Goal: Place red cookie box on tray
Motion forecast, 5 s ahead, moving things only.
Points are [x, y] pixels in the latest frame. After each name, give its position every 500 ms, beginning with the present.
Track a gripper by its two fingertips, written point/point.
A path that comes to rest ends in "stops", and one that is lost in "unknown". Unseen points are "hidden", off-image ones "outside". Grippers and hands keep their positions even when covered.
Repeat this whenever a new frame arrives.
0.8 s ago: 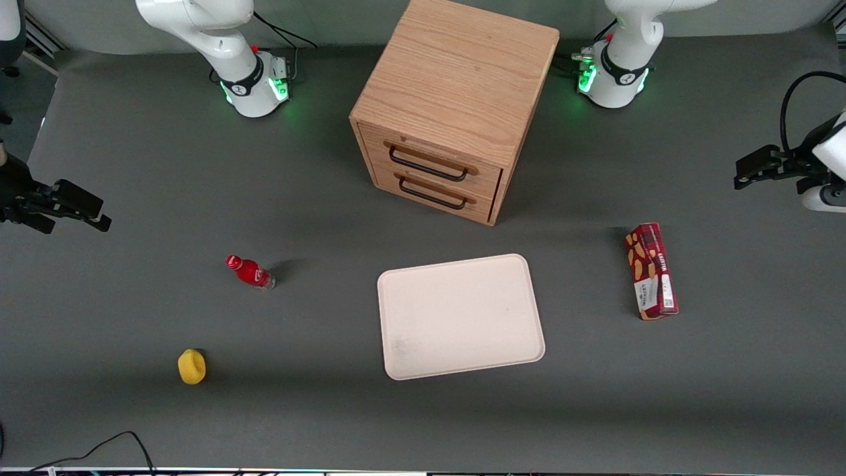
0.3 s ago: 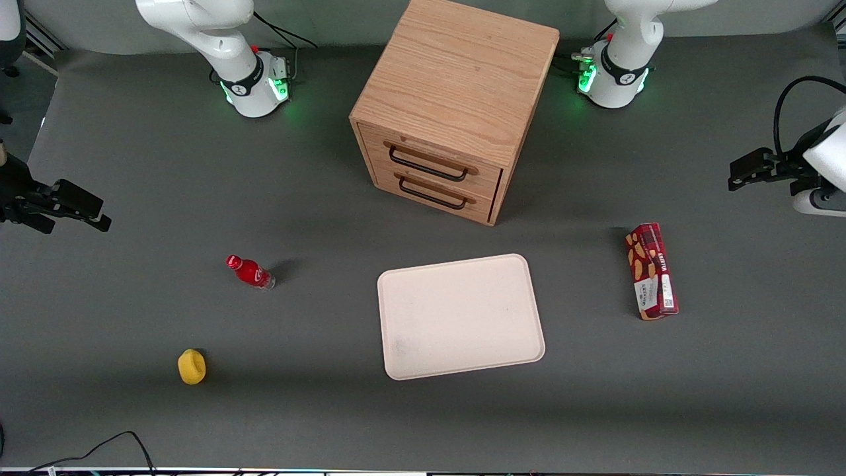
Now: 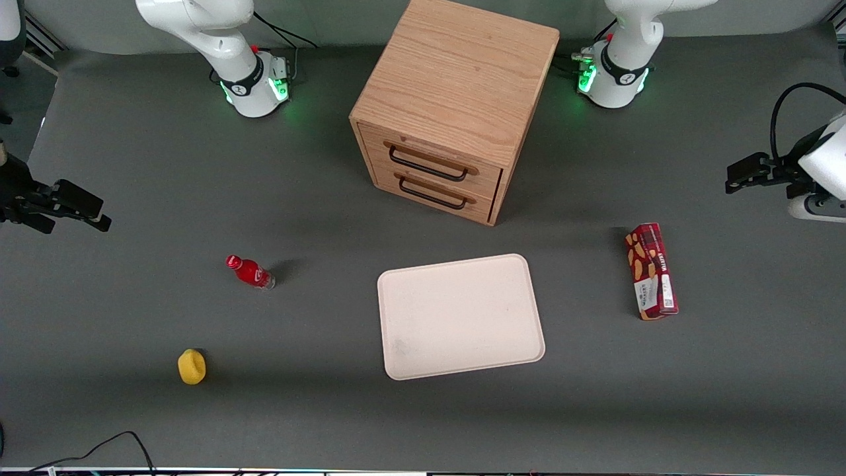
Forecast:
red cookie box: [652, 271] [652, 271] [652, 271] [652, 271] [652, 271] [650, 271] [637, 274] [600, 276] [538, 290] [520, 298] [520, 299]
gripper: [730, 189]/[786, 193] [727, 191]/[782, 196] [717, 204]/[770, 208] [685, 252]/[730, 256] [651, 266]/[690, 269] [646, 265]/[665, 266] [654, 270]/[656, 270] [605, 271]/[608, 271] [531, 292]/[534, 291] [518, 296]/[523, 295] [512, 302]/[547, 294]

